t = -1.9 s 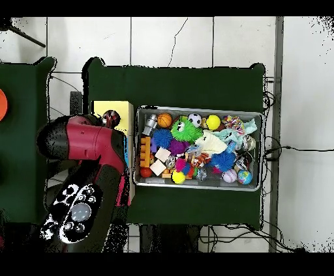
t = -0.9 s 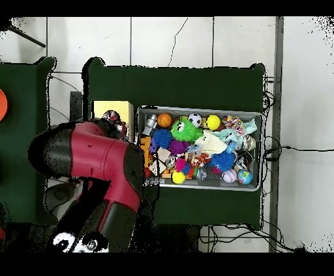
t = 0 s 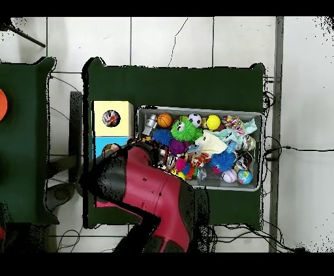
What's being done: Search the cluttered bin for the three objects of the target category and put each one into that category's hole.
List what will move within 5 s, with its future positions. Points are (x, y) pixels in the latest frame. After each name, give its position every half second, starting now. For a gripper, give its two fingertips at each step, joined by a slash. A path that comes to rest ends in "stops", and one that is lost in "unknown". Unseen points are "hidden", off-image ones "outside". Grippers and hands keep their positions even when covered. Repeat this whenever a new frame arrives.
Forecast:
gripper: (161, 141)/(161, 141) (174, 140)/(174, 140) (179, 147)/(179, 147) (178, 162)/(178, 162) (176, 172)/(176, 172) (175, 165)/(175, 165) (172, 156)/(172, 156) (171, 154)/(171, 154) (186, 140)/(186, 140) (202, 132)/(202, 132) (215, 128)/(218, 128)

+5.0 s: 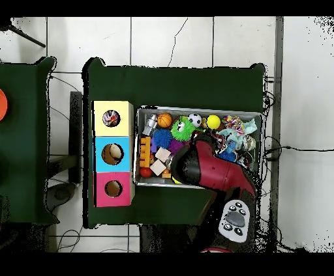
gripper: (214, 129)/(214, 129) (214, 123)/(225, 124) (219, 118)/(230, 119) (221, 116)/(231, 117) (220, 113)/(231, 114) (220, 111)/(231, 111) (219, 109)/(230, 109) (222, 109)/(233, 108) (230, 111)/(240, 111) (240, 119)/(251, 119) (235, 125)/(245, 125)

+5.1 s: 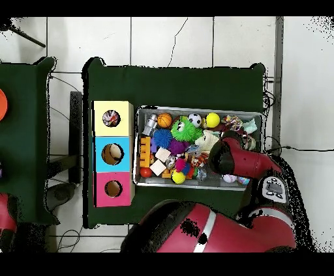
multicolored knotted rope toy: (233, 124) (229, 124) (228, 123) (226, 122) (222, 119) (214, 110) (206, 110) (193, 113) (176, 117) (158, 119) (136, 124)
gripper: (232, 126)/(242, 126) (227, 123)/(237, 124) (230, 121)/(232, 121) (228, 121)/(228, 121) (224, 117)/(224, 117) (215, 107)/(215, 107) (208, 111)/(208, 111) (195, 115)/(195, 115) (178, 122)/(178, 122) (162, 120)/(162, 120) (136, 123)/(136, 123)

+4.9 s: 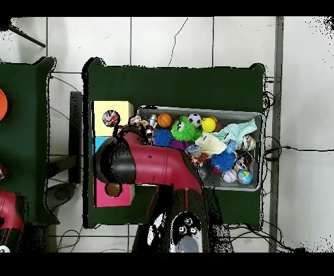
multicolored knotted rope toy: (138, 124) (117, 120) (112, 117) (110, 114) (113, 114) (116, 114) (113, 113) (112, 113) (111, 115) (112, 118) hidden
gripper: (139, 123)/(139, 123) (120, 120)/(120, 120) (111, 116)/(111, 116) (109, 110)/(109, 110) (116, 114)/(116, 114) (122, 118)/(122, 118) (118, 117)/(118, 117) (112, 116)/(112, 116) (115, 115)/(115, 115) (119, 117)/(119, 117) (123, 109)/(123, 109)

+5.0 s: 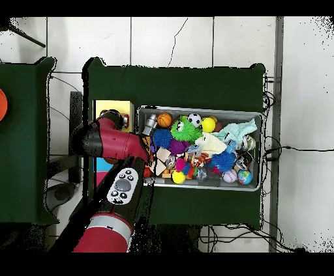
gripper: (123, 109)/(123, 109) (119, 109)/(122, 109) (119, 109)/(122, 110) (122, 109)/(122, 109) (123, 109)/(123, 109) (123, 110)/(123, 110) (121, 113)/(121, 113) (119, 113)/(119, 113) (118, 113)/(118, 113) (115, 114)/(117, 115) (109, 115)/(118, 117)

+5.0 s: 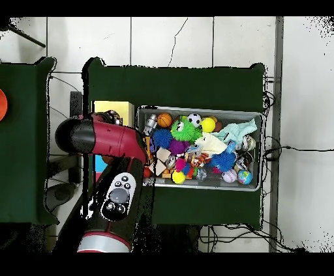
gripper: (109, 115)/(118, 117) (111, 116)/(117, 117) (114, 116)/(114, 116) (113, 114)/(113, 114) (115, 112)/(115, 112) (122, 112)/(122, 112) (125, 113)/(125, 113) (124, 113)/(124, 113) (117, 115)/(117, 115) (113, 117)/(113, 117) (114, 120)/(114, 120)

